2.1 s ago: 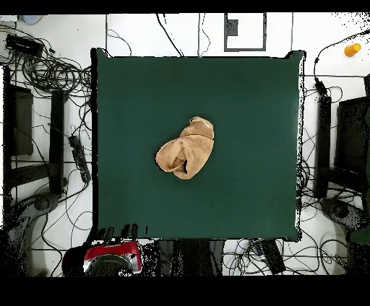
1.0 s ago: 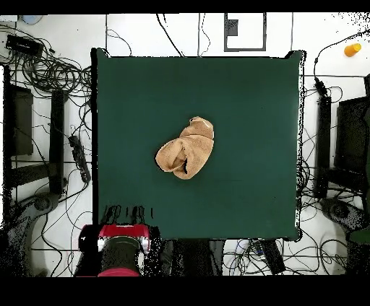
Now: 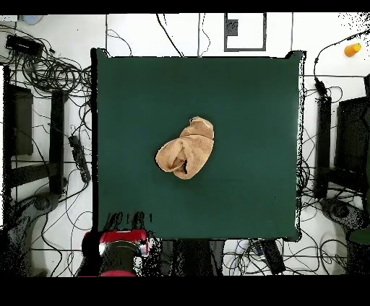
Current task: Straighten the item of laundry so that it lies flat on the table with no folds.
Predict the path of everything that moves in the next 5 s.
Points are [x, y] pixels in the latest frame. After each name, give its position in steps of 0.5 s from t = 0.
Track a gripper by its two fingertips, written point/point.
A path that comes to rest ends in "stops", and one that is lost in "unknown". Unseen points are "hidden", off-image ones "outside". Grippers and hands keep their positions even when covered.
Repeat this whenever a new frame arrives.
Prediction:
gripper: [122, 213]/[139, 213] [122, 220]/[138, 218] [111, 230]/[127, 227] [99, 225]/[117, 223] [88, 220]/[107, 218] [97, 220]/[117, 218] [153, 217]/[173, 219] [201, 215]/[221, 218] [235, 214]/[255, 217] [258, 205]/[277, 207] [272, 203]/[289, 206]

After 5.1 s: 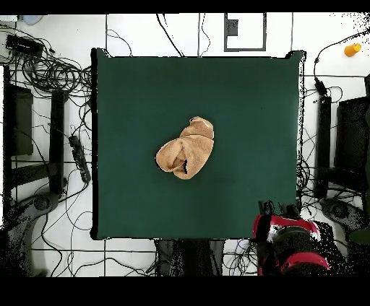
gripper: [272, 203]/[288, 206] [256, 203]/[271, 206] [231, 198]/[245, 198] [212, 197]/[225, 198] [198, 215]/[210, 215] [188, 224]/[201, 221] [167, 228]/[180, 223] [138, 233]/[151, 228] [123, 232]/[137, 230] [123, 227]/[135, 225] [125, 223]/[138, 221]

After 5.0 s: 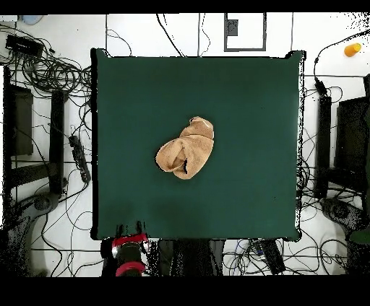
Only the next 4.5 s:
gripper: [125, 223]/[138, 221] [123, 221]/[136, 219] [117, 210]/[131, 208] [119, 197]/[133, 199] [125, 192]/[138, 195] [121, 178]/[135, 181] [110, 169]/[124, 170] [109, 165]/[123, 166] [115, 161]/[129, 162] [121, 159]/[134, 161]

